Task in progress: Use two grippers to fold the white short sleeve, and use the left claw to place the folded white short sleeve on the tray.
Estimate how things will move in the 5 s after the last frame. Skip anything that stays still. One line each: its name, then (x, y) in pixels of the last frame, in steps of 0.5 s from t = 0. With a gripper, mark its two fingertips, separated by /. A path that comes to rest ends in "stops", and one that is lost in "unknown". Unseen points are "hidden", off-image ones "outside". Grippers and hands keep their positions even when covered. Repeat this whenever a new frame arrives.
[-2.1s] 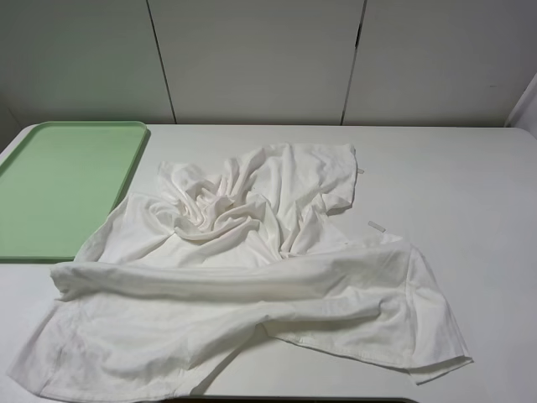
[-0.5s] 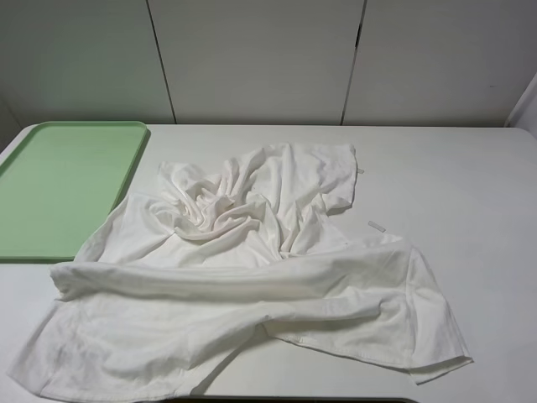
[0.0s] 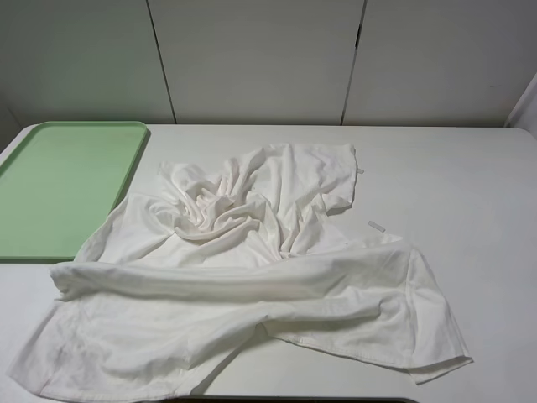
left gripper: outside (22, 290)/(25, 280) (71, 283)/(74, 273) (77, 287)/(80, 277) (75, 293)/(78, 282) (73, 298)/(76, 287) (78, 284)/(79, 273) (82, 271)/(83, 260) (100, 273)/(96, 258) (117, 279)/(106, 256) (121, 286)/(119, 255)
right gripper: outside (452, 212)/(510, 167) (399, 246)/(429, 217) (383, 264)/(402, 232) (375, 280)/(386, 240) (367, 294)/(370, 248) (374, 288)/(376, 259) (382, 281)/(382, 269) stops

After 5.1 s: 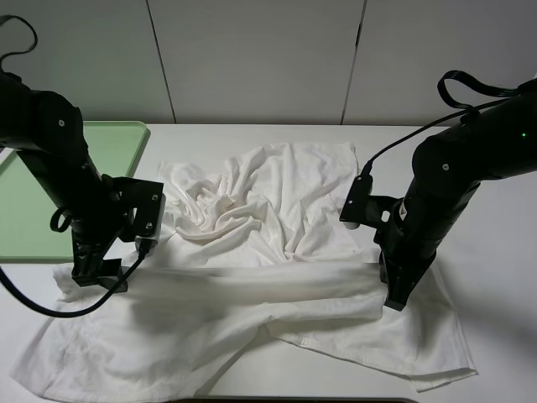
white short-sleeve shirt: (237, 276) (238, 275) (252, 254) (272, 151) (271, 144) (262, 159) (255, 156) (263, 135) (268, 165) (270, 192) (265, 214)
left gripper: (122, 288)/(122, 254) (116, 277)/(117, 270) (118, 236)/(119, 230) (78, 101)/(78, 94) (66, 64)/(68, 57) (76, 70)/(78, 64) (97, 102)/(98, 97) outside outside (92, 54)/(94, 49) (114, 107)/(115, 101)
right gripper: (383, 278)/(383, 269) (384, 276)/(384, 268) (402, 229)/(402, 222) (493, 100)/(494, 93) (498, 42)/(499, 36) (460, 33)/(460, 26) (406, 62)/(406, 55) outside outside outside (409, 64)/(409, 57)

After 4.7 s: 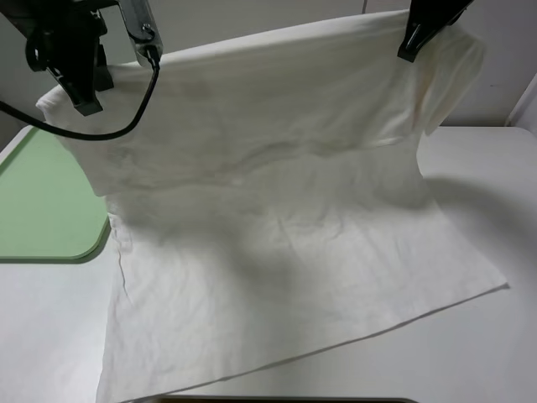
white short-sleeve shirt: (264, 197) (266, 224) (270, 250) (273, 270) (273, 277) stops
left gripper: (106, 87)/(107, 81) (118, 118)/(120, 112) (130, 173)/(132, 167) (137, 240)/(140, 234) (129, 297)/(151, 264) (117, 314)/(168, 225) (116, 198)/(131, 115) (42, 94)/(33, 36) outside outside outside
right gripper: (413, 18)/(413, 12) (407, 89)/(407, 83) (416, 141)/(416, 135) (435, 185)/(433, 179) (447, 241)/(434, 214) (461, 277)/(428, 200) (488, 246)/(465, 165) (488, 207)/(503, 113) (418, 141)/(485, 59) (395, 115)/(477, 42) (394, 113)/(478, 41)

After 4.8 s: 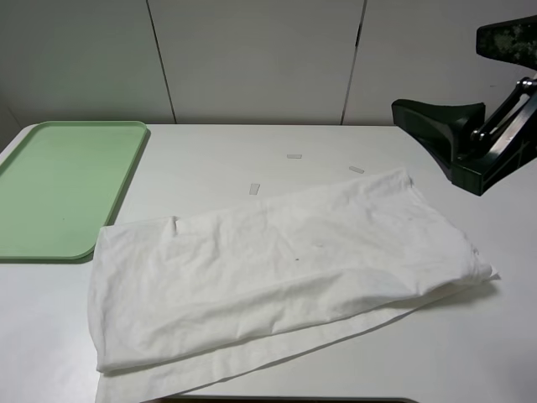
right gripper: (394, 111)/(478, 39) (394, 116)/(476, 46) (391, 123)/(472, 54) (384, 128)/(461, 62) (384, 121)/(463, 57) (383, 123)/(462, 63) (383, 128)/(460, 70) (382, 126)/(459, 75) (382, 122)/(459, 81) (387, 115)/(448, 86) (387, 110)/(420, 93)

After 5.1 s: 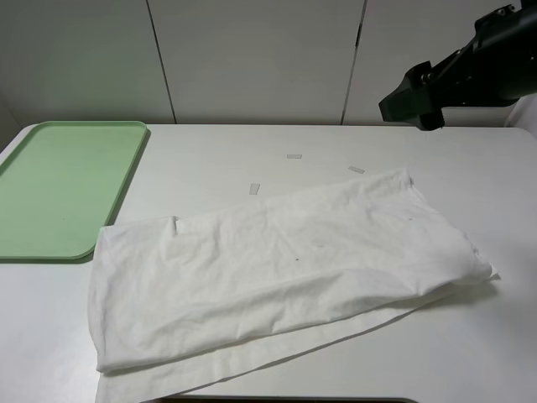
white short-sleeve shirt: (277, 275) (277, 275) (277, 275) (277, 275) (277, 275) (282, 275) (310, 261) (290, 268) (268, 277) stops
right gripper: (382, 111)/(413, 94) (405, 136)/(460, 127) (420, 191)/(467, 182) (413, 204)/(456, 195) (406, 217)/(446, 209) (414, 223)/(428, 219) (435, 188)/(441, 185) (382, 187)/(388, 183) (322, 202)/(336, 196) (291, 214)/(311, 206) (342, 178)/(366, 169)

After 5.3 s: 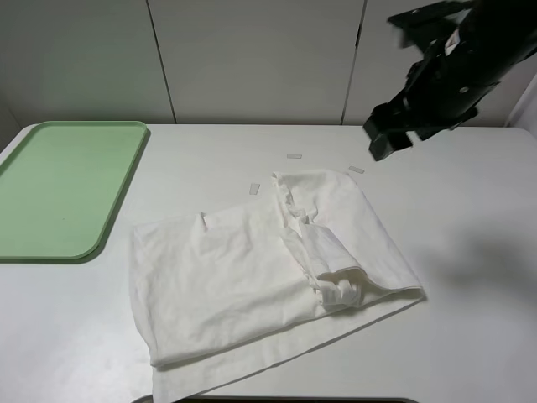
left gripper: outside outside outside outside outside outside outside outside outside (125, 179)/(90, 183) (186, 212)/(136, 228)

